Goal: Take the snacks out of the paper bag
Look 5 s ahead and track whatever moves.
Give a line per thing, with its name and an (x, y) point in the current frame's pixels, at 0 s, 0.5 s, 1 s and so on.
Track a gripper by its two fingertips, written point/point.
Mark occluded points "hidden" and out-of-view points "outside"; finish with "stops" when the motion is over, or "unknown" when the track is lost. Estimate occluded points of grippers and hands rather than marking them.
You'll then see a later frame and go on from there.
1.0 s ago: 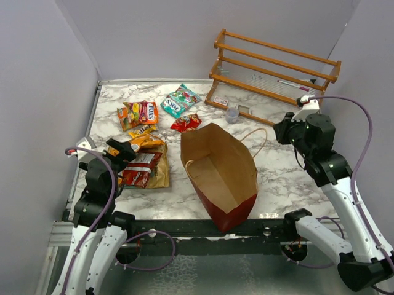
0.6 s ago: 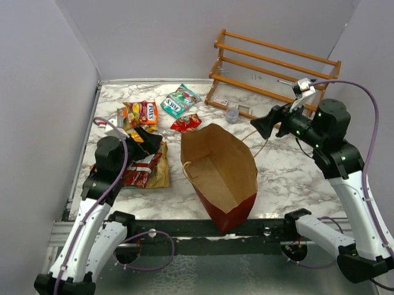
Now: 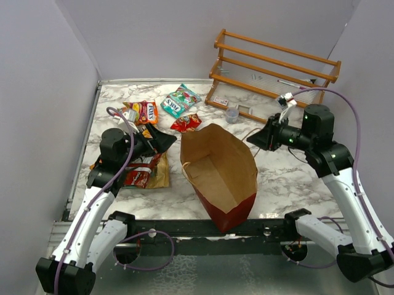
red paper bag: (220, 173) (248, 144) (241, 166) (234, 165) (239, 154) (257, 149) (288, 157) (266, 161) (242, 161) (237, 161) (236, 160)
robot's left gripper: (161, 140)/(176, 137) (163, 139)/(176, 136) (166, 146)/(177, 143) (166, 146)/(177, 145) (157, 140)/(171, 139) (153, 137)/(169, 136) (140, 112)/(161, 112) (173, 123)/(184, 119) (172, 122)/(182, 120) (187, 143)/(197, 137) (204, 147)/(209, 144)
robot's right gripper: (248, 138)/(249, 137) (253, 96)/(253, 96) (235, 136)/(235, 136) (236, 128)/(236, 127) (252, 104)/(253, 104) (258, 102)/(277, 103) (277, 107)/(302, 105) (259, 111)/(278, 108) (250, 110)/(261, 106) (250, 117)/(264, 112) (251, 120)/(266, 114)

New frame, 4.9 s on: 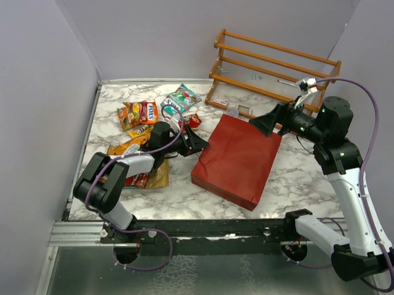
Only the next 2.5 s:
red paper bag: (237, 161) (231, 149) (214, 145) (218, 142) (221, 139) (223, 137)
robot's left gripper: (203, 148)/(209, 144) (213, 127)/(213, 127) (240, 120)/(240, 120) (242, 145)/(247, 149) (232, 129)/(248, 140) (197, 88)/(224, 103)
robot's right gripper: (251, 120)/(266, 114) (253, 120)/(268, 114) (258, 116)/(276, 110) (281, 105)/(304, 100) (280, 108)/(305, 100) (280, 114)/(307, 99)

